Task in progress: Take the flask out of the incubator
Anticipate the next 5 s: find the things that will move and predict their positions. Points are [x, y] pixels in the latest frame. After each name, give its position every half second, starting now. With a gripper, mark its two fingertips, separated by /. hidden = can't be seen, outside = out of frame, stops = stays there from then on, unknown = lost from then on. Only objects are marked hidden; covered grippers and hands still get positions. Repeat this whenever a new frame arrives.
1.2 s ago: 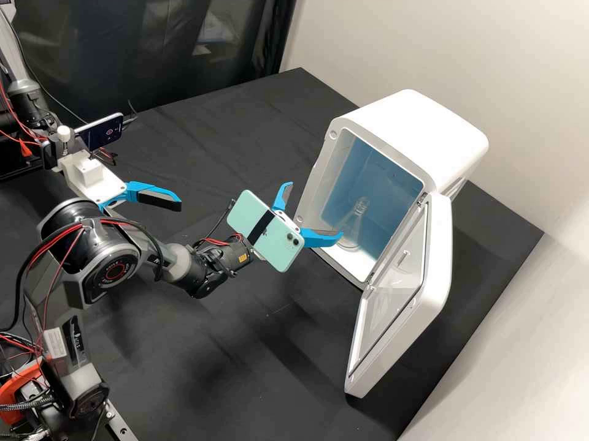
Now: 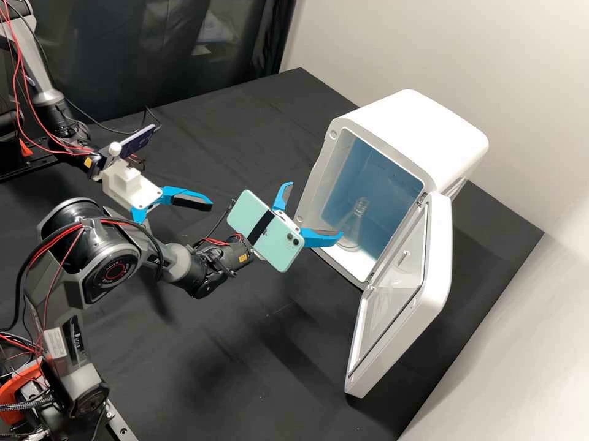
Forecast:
left gripper: [213, 205]/[162, 248] [219, 197]/[174, 241] [226, 190]/[186, 234] [229, 186]/[190, 231] [229, 186]/[190, 231] [229, 186]/[190, 230] [229, 185]/[190, 229] [229, 185]/[189, 229] [228, 185]/[188, 229] [228, 186]/[184, 231] [227, 186]/[182, 232]
right gripper: [292, 183]/[343, 235] [292, 183]/[343, 235] [293, 183]/[343, 235] [300, 187]/[349, 239] [312, 194]/[358, 246] [318, 193]/[363, 243] [325, 193]/[368, 239] [329, 192]/[372, 237] [338, 190]/[380, 234] [346, 193]/[387, 238] [348, 197]/[388, 243]

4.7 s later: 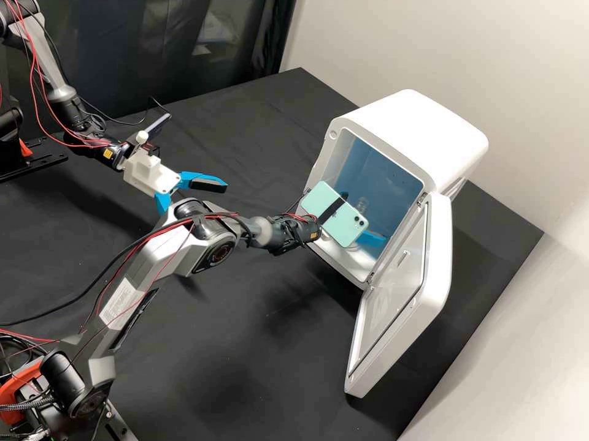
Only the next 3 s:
right gripper: [347, 194]/[388, 240] [348, 198]/[388, 244] [351, 199]/[389, 242] [357, 207]/[385, 236] [362, 212]/[382, 231] [364, 214]/[379, 228] [364, 215]/[377, 226]

